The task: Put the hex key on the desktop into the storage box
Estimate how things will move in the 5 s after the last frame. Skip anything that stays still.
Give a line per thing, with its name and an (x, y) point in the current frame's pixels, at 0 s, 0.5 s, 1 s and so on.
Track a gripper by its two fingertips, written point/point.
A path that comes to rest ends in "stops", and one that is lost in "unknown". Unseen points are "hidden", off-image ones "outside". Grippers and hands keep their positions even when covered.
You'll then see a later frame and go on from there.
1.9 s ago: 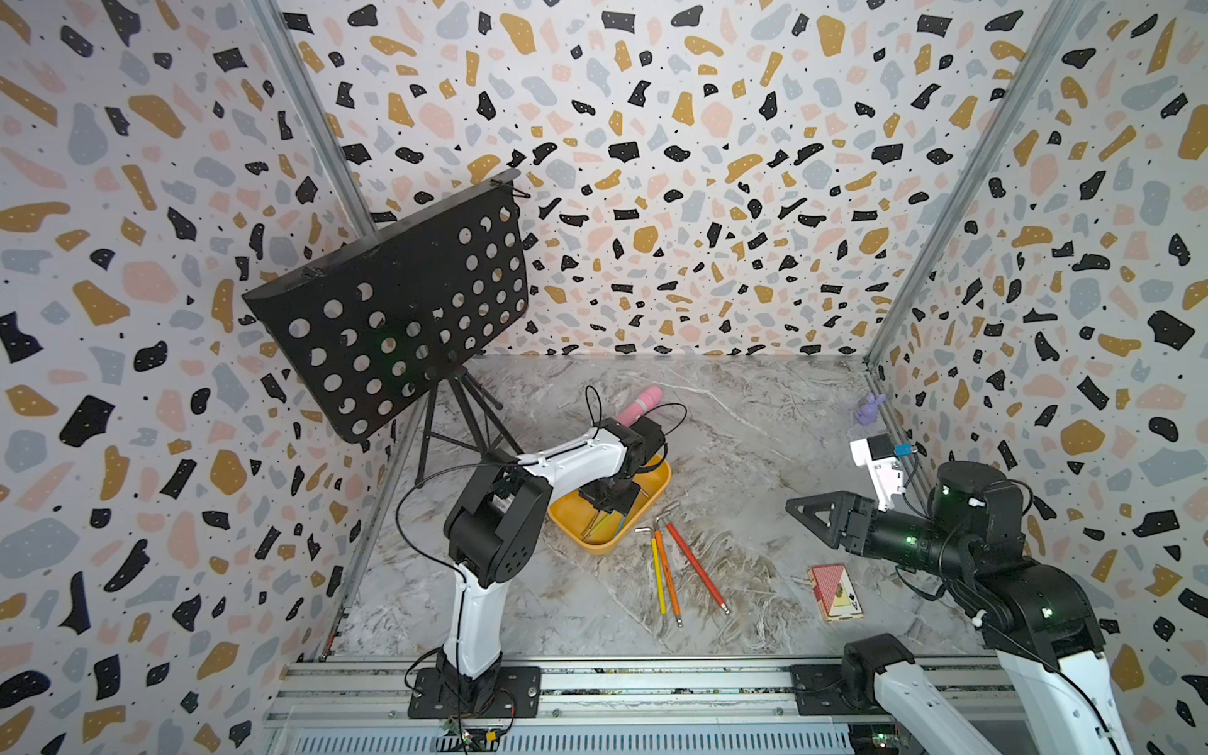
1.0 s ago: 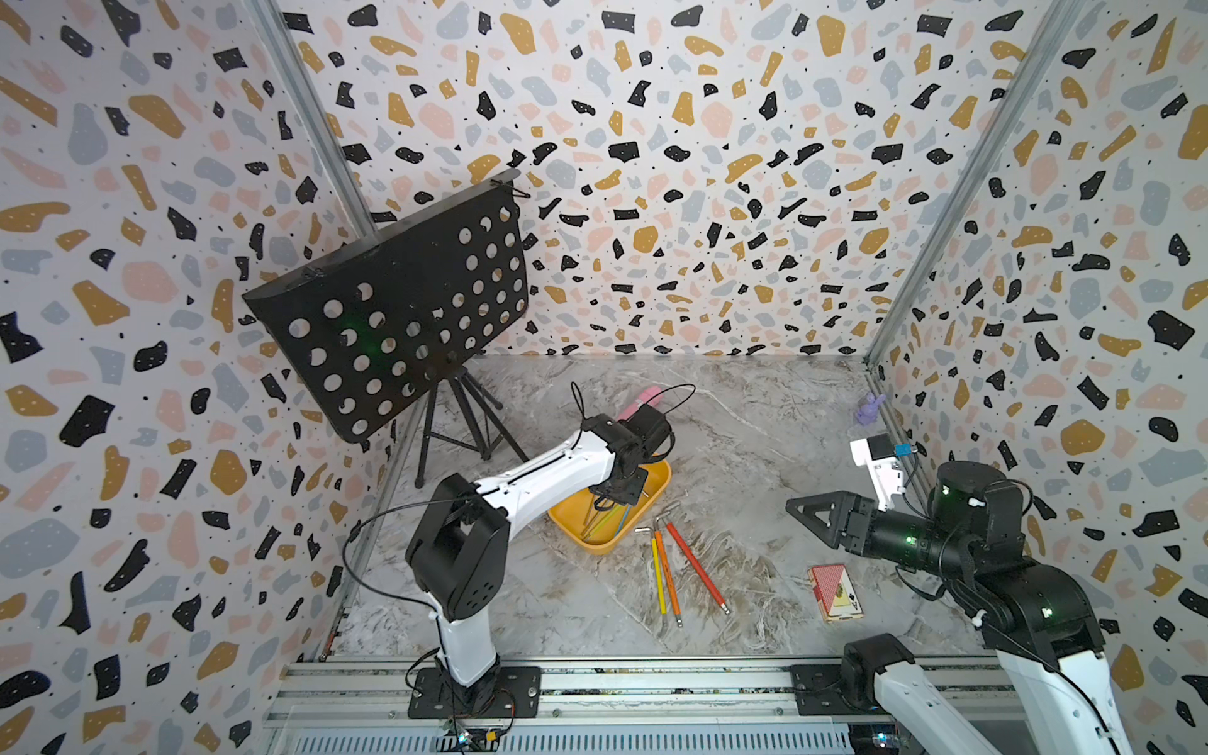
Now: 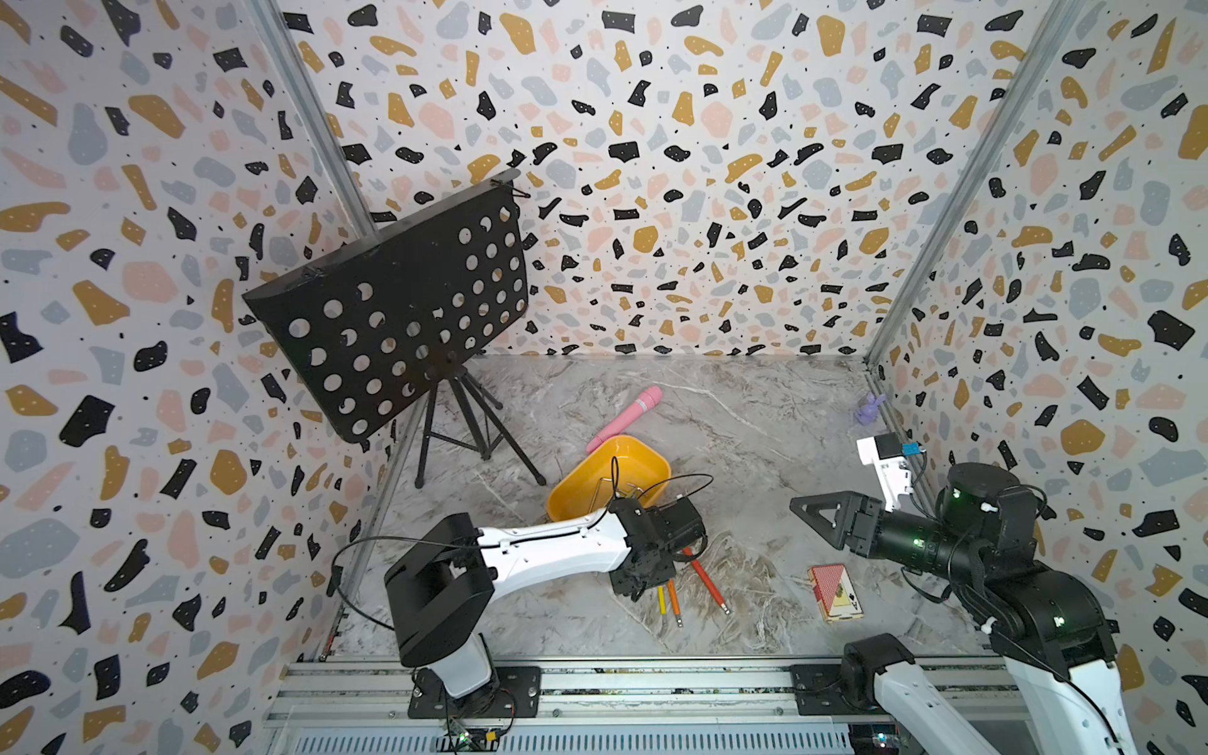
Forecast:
yellow hex key: (657, 572) (657, 572) (657, 572) (657, 572) (655, 571) (656, 558) (666, 527) (617, 500) (608, 506) stops
left gripper: (629, 598)/(640, 600) (637, 597)/(649, 598) (643, 594)/(656, 594) (648, 592)/(659, 592) (651, 588)/(658, 588) (652, 575)/(659, 575) (662, 539)/(670, 540) (615, 493)/(623, 495) (611, 500)/(619, 502) stops

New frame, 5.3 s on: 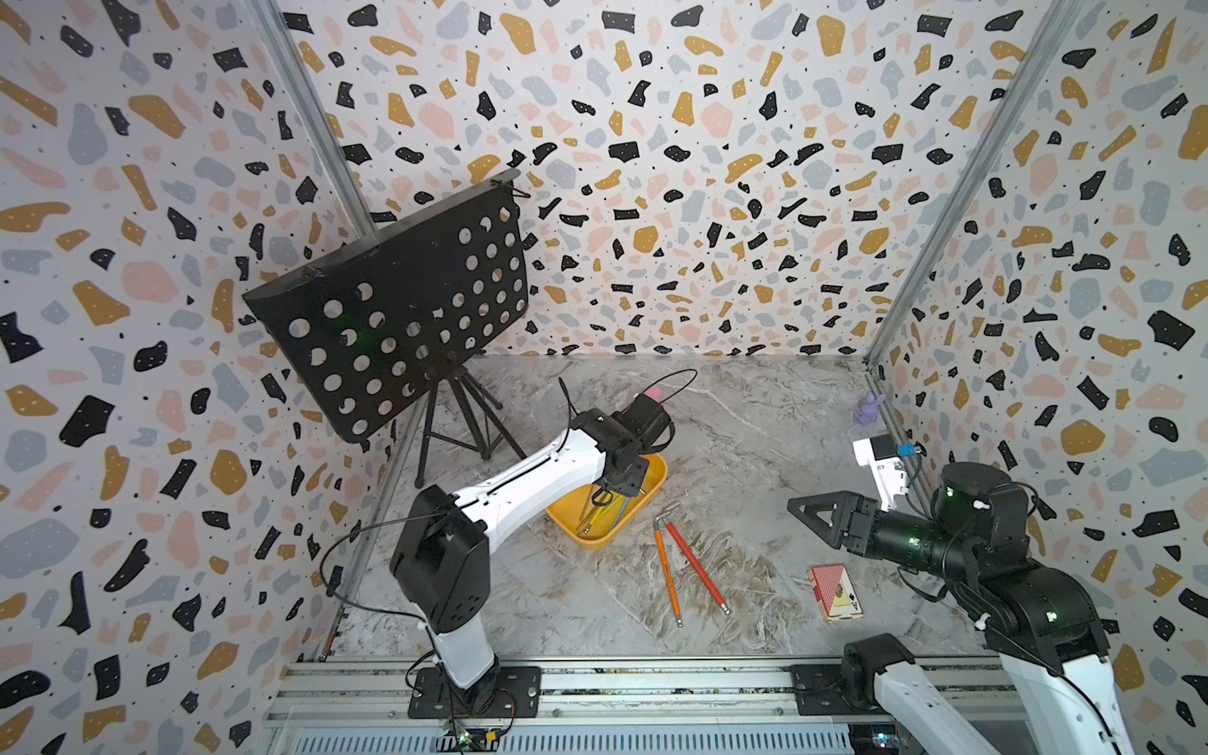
orange hex key: (668, 570) (668, 570) (668, 570) (668, 570) (668, 570) (670, 570) (672, 562) (672, 524) (610, 495) (598, 496) (597, 498)
left gripper: (611, 493)/(625, 496) (632, 527)/(645, 529) (652, 561)/(665, 561) (659, 575)/(672, 575) (661, 572)/(672, 572) (666, 570)/(674, 570) (668, 562)/(676, 562) (668, 526)/(676, 526) (619, 483)/(627, 485) (604, 487)/(611, 491) (601, 494)/(609, 498)

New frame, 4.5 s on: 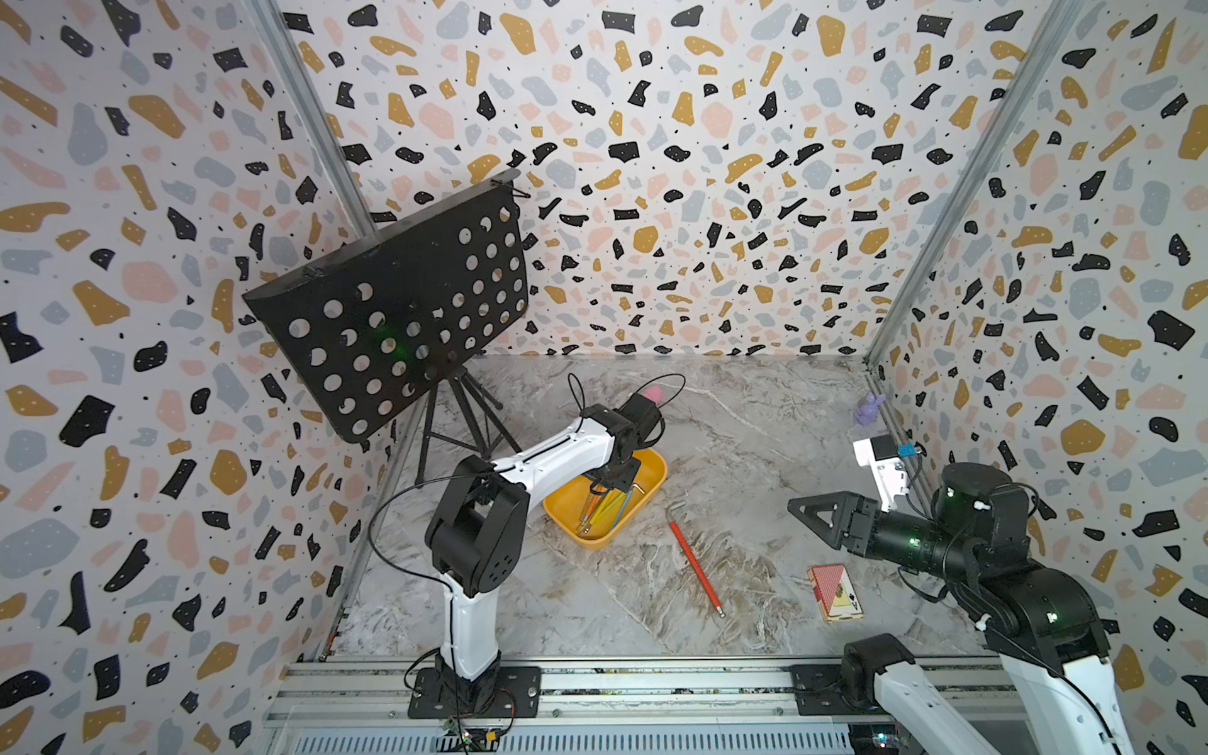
red hex key: (693, 562) (693, 562) (693, 562) (693, 562) (693, 562) (693, 562) (693, 562) (693, 562) (691, 562) (696, 557) (691, 521)
left gripper: (604, 487)/(611, 491) (601, 494)/(609, 498) (599, 498)/(610, 503) (601, 491)/(615, 495) (628, 510)/(643, 511) (658, 543)/(674, 540) (674, 554)/(689, 549) (681, 558)/(694, 553) (683, 557)/(691, 553) (690, 552)/(698, 550) (686, 514)/(694, 514)

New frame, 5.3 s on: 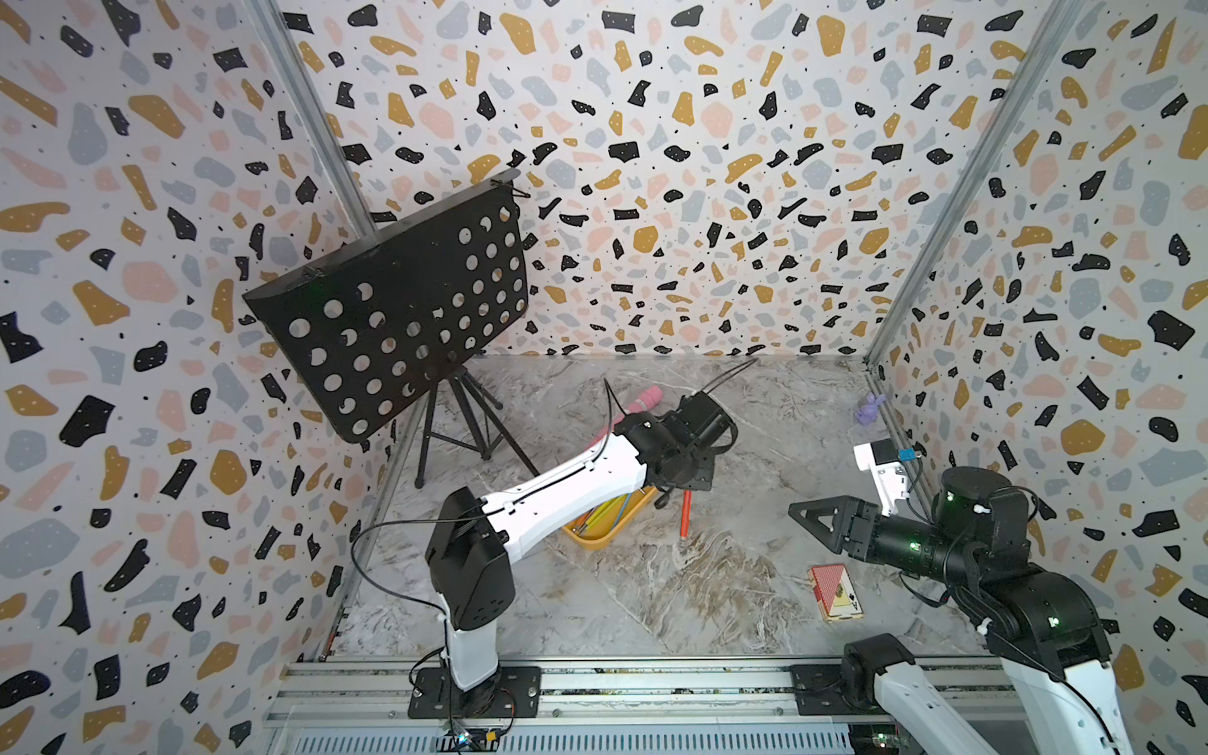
red hex key: (687, 498) (627, 478) (605, 492) stops
left gripper: (683, 491)/(691, 491) (626, 470)/(634, 472) (606, 483)/(614, 486) (602, 487)/(609, 491) (596, 489)/(609, 494) (596, 467)/(611, 471) (549, 474)/(568, 477) (513, 479)/(537, 480) (501, 473)/(528, 473) (486, 475)/(515, 475) (476, 468)/(506, 468)
right gripper: (787, 506)/(789, 513) (787, 506)/(789, 513) (787, 506)/(789, 513) (787, 506)/(789, 513) (786, 506)/(788, 513) (785, 506)/(787, 513) (807, 495)/(811, 507) (816, 480)/(830, 490) (804, 473)/(835, 474) (798, 478)/(834, 476) (808, 465)/(845, 466)

